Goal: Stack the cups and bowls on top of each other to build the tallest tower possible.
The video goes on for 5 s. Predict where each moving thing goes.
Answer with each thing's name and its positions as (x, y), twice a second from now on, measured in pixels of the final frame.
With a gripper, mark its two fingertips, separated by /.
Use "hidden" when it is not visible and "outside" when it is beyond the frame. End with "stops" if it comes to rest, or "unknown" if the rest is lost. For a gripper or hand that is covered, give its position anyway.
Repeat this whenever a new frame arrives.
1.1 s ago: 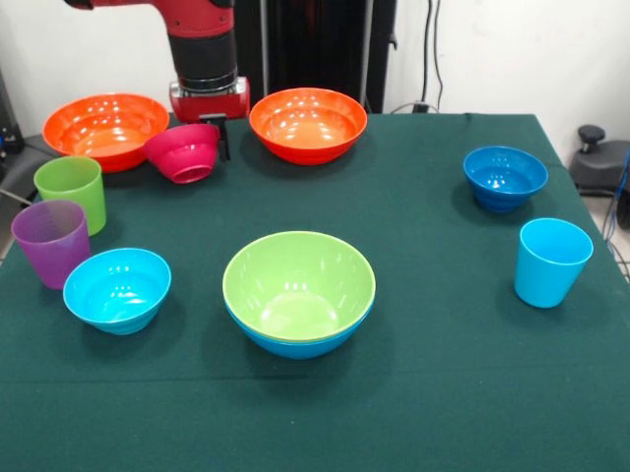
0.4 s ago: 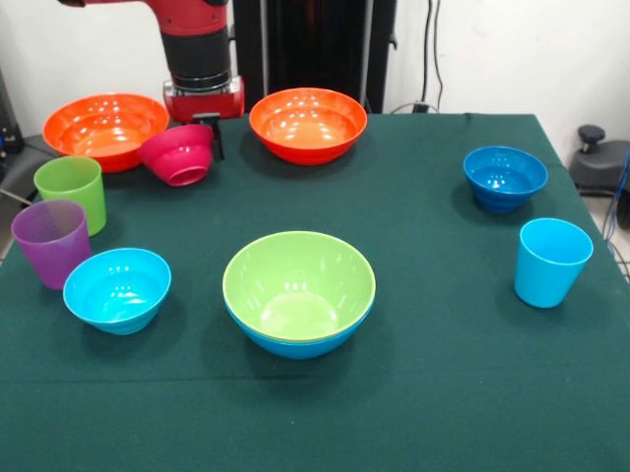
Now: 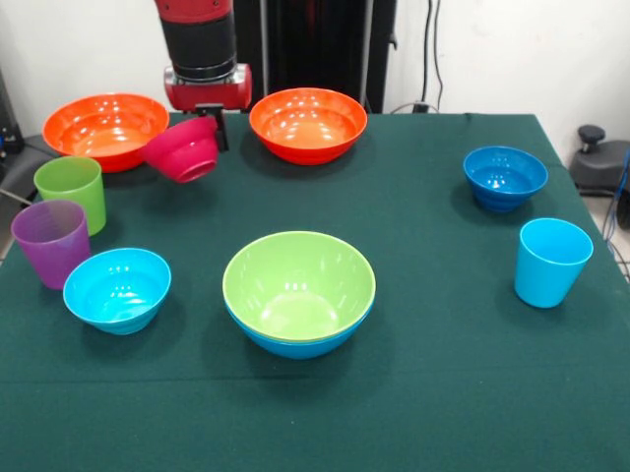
small pink bowl: (182, 148) (223, 156) (273, 178) (312, 191) (313, 203) (307, 221) (310, 232) (312, 287) (312, 298) stops
gripper: (224, 149)/(224, 149) (267, 157)/(267, 157) (324, 181)/(324, 181) (360, 186)/(360, 186) (361, 201)/(361, 201) (356, 218)/(356, 218) (359, 228)/(359, 228) (378, 229)/(338, 229) (374, 228)/(334, 227) (366, 226)/(326, 225) (389, 228)/(351, 226)

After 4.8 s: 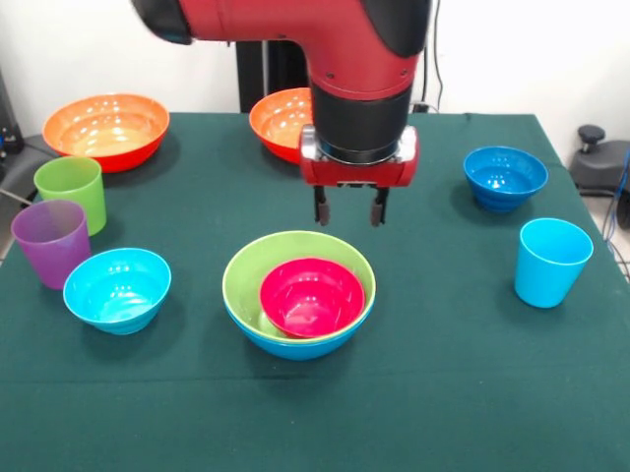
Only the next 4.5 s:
gripper: (373, 224)/(334, 222) (421, 232)/(383, 230) (437, 220)/(402, 218) (435, 197)/(399, 194) (470, 178)/(431, 173) (515, 187)/(471, 182) (507, 206)/(464, 200) (517, 234)/(475, 227) (537, 229)/(496, 222) (544, 229)/(504, 223)

